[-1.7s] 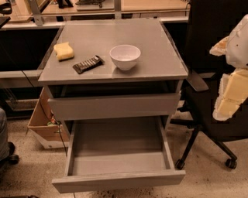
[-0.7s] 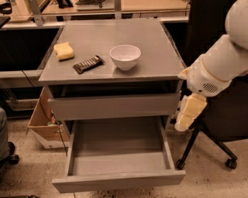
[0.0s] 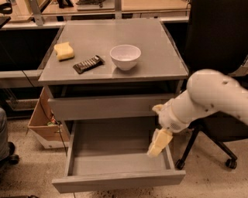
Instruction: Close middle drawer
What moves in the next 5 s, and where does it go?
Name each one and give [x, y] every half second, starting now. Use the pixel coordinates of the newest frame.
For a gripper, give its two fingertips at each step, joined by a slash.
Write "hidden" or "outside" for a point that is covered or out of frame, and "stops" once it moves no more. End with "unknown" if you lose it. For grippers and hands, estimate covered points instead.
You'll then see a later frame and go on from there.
grey drawer: [118, 157] [118, 157] [118, 157] [118, 157] [118, 157] [118, 157] [118, 156] [118, 154] [118, 148] [117, 143] [117, 143]
robot gripper: [151, 155]/[153, 109] [144, 162]/[148, 117] [138, 171]/[143, 126] [132, 179]/[139, 136] [128, 184]/[136, 143] [124, 184]/[132, 145] [123, 183]/[128, 150] [122, 179]/[124, 156] [120, 168]/[122, 153] [119, 161]/[122, 143] [118, 165]/[126, 128]

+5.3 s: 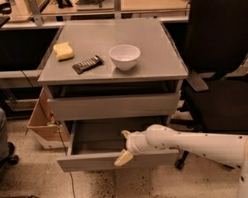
grey drawer: [117, 143] [117, 143] [117, 143] [117, 143] [117, 143] [117, 141] [117, 138] [117, 135] [117, 130] [117, 128] [117, 126]
robot gripper: [116, 164]/[122, 132] [116, 165]/[119, 148] [117, 166]/[117, 162] [117, 166]/[117, 163] [118, 166]/[119, 163] [121, 164]/[121, 161] [122, 159]/[123, 156] [121, 152]/[121, 149] [118, 145]/[118, 143] [113, 142]/[114, 139] [109, 139]/[109, 136]

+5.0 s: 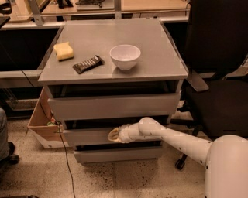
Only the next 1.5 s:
robot gripper: [109, 139]/[109, 136] [117, 146]/[117, 143] [125, 153]/[125, 150] [130, 157]/[130, 154]

